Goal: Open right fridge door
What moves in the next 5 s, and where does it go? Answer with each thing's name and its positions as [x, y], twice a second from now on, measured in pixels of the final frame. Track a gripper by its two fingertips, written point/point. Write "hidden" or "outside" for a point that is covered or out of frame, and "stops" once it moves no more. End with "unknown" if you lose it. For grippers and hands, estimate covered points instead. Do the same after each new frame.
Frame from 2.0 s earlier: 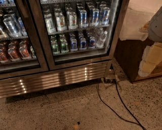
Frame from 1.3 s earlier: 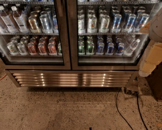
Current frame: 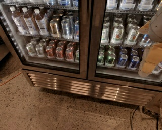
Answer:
robot gripper: [138, 31]/[142, 75] [122, 38]/[125, 76] [107, 44]/[111, 77] [100, 47]/[105, 77] [100, 47]/[106, 78] [97, 51]/[105, 79] [99, 51]/[104, 78] [103, 49]/[102, 79] [104, 49]/[102, 78] [102, 45]/[104, 72] [105, 38]/[108, 67]

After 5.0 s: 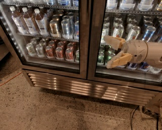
steel-framed glass fridge door: [126, 43] [126, 43] [126, 43] [126, 43] [126, 43] [126, 43] [126, 43] [128, 44] [134, 48] [137, 51] [137, 51]
robot gripper: [105, 38]/[108, 67] [104, 35]/[106, 66] [105, 29]/[104, 66] [105, 29]/[104, 65] [104, 22]/[102, 55] [103, 15]/[100, 46] [106, 17]/[102, 45] [111, 18]/[105, 45] [118, 17]/[108, 42] [118, 18]/[109, 41] [118, 18]/[107, 38]

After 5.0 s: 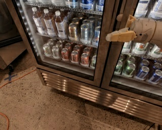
steel-framed glass fridge door: [137, 51] [136, 51] [136, 50] [135, 49] [134, 47] [129, 45] [115, 42] [101, 38] [97, 37] stops
robot gripper: [118, 18]/[107, 38] [117, 17]/[107, 33] [116, 17]/[108, 29] [114, 17]/[109, 25] [112, 19]/[109, 25] [109, 20]/[108, 26] [108, 24]/[106, 28] [106, 27]/[105, 30] [106, 28]/[105, 30] [104, 33]/[103, 35] [102, 49]/[101, 51]

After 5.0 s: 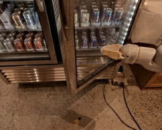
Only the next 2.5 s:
steel-framed glass fridge door: [97, 37] [97, 38] [103, 43] [109, 46] [113, 43] [117, 40]
robot gripper: [102, 49]/[101, 51] [103, 59]/[102, 61] [105, 64]/[104, 66] [105, 68]/[105, 70] [105, 75]/[104, 77] [105, 82]/[104, 84]

